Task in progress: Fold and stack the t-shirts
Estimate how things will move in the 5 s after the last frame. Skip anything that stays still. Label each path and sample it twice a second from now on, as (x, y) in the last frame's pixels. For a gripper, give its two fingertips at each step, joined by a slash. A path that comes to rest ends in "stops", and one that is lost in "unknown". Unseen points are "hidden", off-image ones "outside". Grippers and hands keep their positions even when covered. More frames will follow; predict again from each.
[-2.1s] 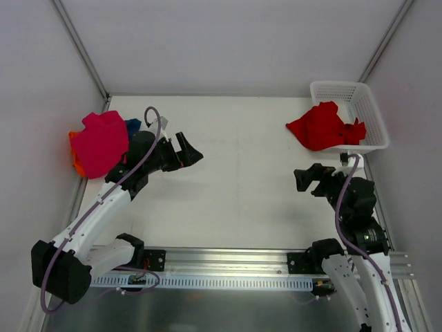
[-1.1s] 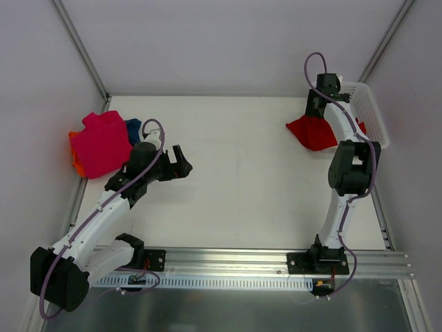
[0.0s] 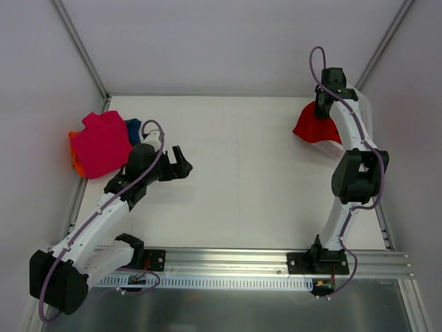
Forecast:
red t-shirt: (323, 124) (322, 139) (322, 140) (323, 140) (322, 139) (321, 139) (321, 139) (321, 139) (321, 139) (320, 139) (315, 139)
white plastic basket: (340, 120) (347, 124) (348, 125) (348, 125) (348, 125) (343, 126) stops
robot's right gripper: (322, 117)/(325, 117) (316, 132)/(318, 132) (310, 139)/(326, 140) (312, 129)/(331, 130) (323, 113)/(344, 117) (325, 127)/(328, 128) (327, 129)/(327, 129) (337, 91)/(354, 96) (316, 136)/(334, 141) (314, 144)/(331, 149) (322, 149)/(322, 149)

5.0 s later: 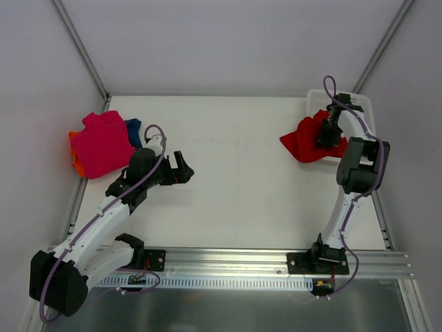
red t-shirt: (315, 139) (319, 142) (293, 137) (253, 123) (231, 134) (239, 167) stops
robot's left gripper: (172, 171)/(193, 170) (172, 171)/(193, 170) (172, 171)/(193, 170) (172, 171)/(193, 170) (171, 171)/(191, 170) (171, 173)/(192, 171) (158, 184)/(180, 180) (159, 173)/(182, 168) (170, 172)/(179, 170) (175, 171)/(175, 170) (174, 170)/(174, 170)
robot's right gripper: (322, 149)/(322, 149) (335, 115)/(335, 115) (280, 110)/(280, 110) (251, 53)/(251, 53) (252, 79)/(252, 79) (289, 150)/(309, 153) (283, 164)/(307, 165) (288, 171)/(313, 172) (282, 184)/(306, 184) (269, 201)/(292, 198) (255, 207)/(277, 205)

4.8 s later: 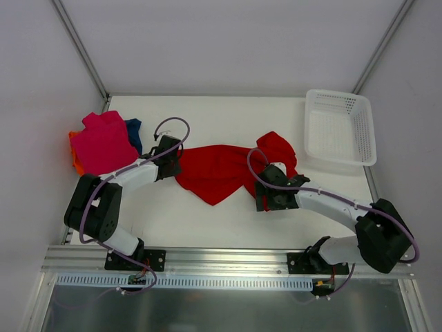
red t-shirt: (238, 170) (238, 170) (234, 170) (231, 157) (233, 160) (242, 172) (246, 177) stops
robot's left gripper: (174, 170)/(175, 170) (174, 170)/(174, 170) (172, 170)/(172, 170) (161, 145)/(161, 145) (154, 143)/(156, 143) (157, 151)/(162, 150) (172, 176)/(174, 175) (185, 170)/(187, 170) (193, 170)/(196, 169) stops
robot's right gripper: (262, 208)/(284, 206) (254, 204)/(274, 203) (266, 201)/(266, 201) (296, 135)/(296, 135) (319, 131)/(319, 131) (316, 139)/(316, 139) (313, 147)/(313, 147) (311, 151)/(311, 151) (308, 151)/(308, 151) stops

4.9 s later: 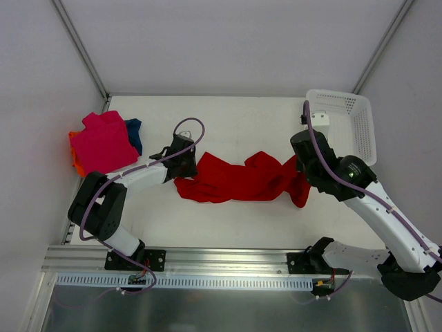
red t-shirt: (245, 179) (245, 179) (245, 179) (245, 179) (246, 179) (252, 178) (258, 177) (243, 203) (232, 185) (229, 176) (227, 168)
robot's left gripper: (193, 171)/(197, 171) (192, 172)/(195, 171) (194, 173)/(194, 173) (190, 160)/(190, 160) (175, 140)/(175, 140) (118, 113)/(119, 113) (87, 132)/(87, 132) (129, 124)/(130, 124) (154, 119)/(154, 119) (168, 118)/(168, 118) (159, 104)/(160, 103)
robot's right gripper: (307, 154)/(307, 154) (307, 155)/(307, 155) (307, 155)/(307, 155) (307, 156)/(307, 156) (309, 153)/(309, 153) (356, 113)/(356, 113) (420, 112)/(420, 112) (352, 110)/(352, 110) (295, 109)/(295, 109) (274, 102)/(274, 102) (276, 102)/(291, 103)

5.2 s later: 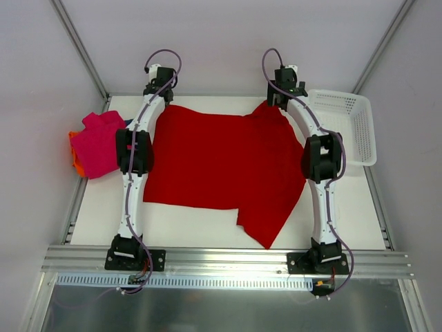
red t-shirt: (227, 165) (227, 165) (227, 165) (227, 165) (228, 168) (230, 172) (232, 175) stops
robot's left gripper: (159, 101)/(159, 101) (160, 98)/(161, 98) (174, 159)/(174, 159) (175, 174)/(175, 174) (175, 177)/(175, 177) (174, 176)/(175, 176) (174, 172)/(174, 172) (166, 131)/(178, 127) (152, 132)/(171, 125) (158, 124)/(175, 117) (155, 125)/(172, 118)
robot's right gripper: (276, 103)/(296, 104) (279, 110)/(300, 111) (268, 163)/(268, 163) (257, 202)/(257, 202) (258, 222)/(258, 222) (262, 228)/(262, 228) (268, 236)/(283, 234) (249, 170)/(275, 171) (260, 123)/(282, 125) (271, 110)/(290, 114) (270, 109)/(287, 115)

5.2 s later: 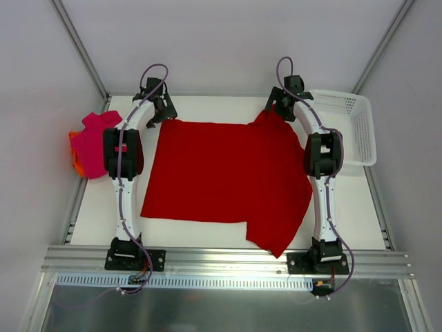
robot's left gripper: (155, 125)/(172, 118) (155, 129)/(171, 121) (157, 127)/(171, 120) (156, 126)/(170, 119) (167, 121)/(171, 119) (168, 121)/(168, 121) (165, 122)/(165, 122) (164, 122)/(165, 122) (164, 123)/(164, 123) (160, 121)/(161, 120) (159, 130)/(159, 130)
robot's right gripper: (268, 112)/(284, 118) (267, 110)/(283, 116) (272, 113)/(276, 115) (268, 111)/(276, 114) (259, 110)/(269, 114) (263, 112)/(270, 114) (262, 111)/(268, 113) (257, 111)/(263, 113) (257, 117)/(257, 117) (260, 121)/(260, 121) (261, 131)/(261, 131)

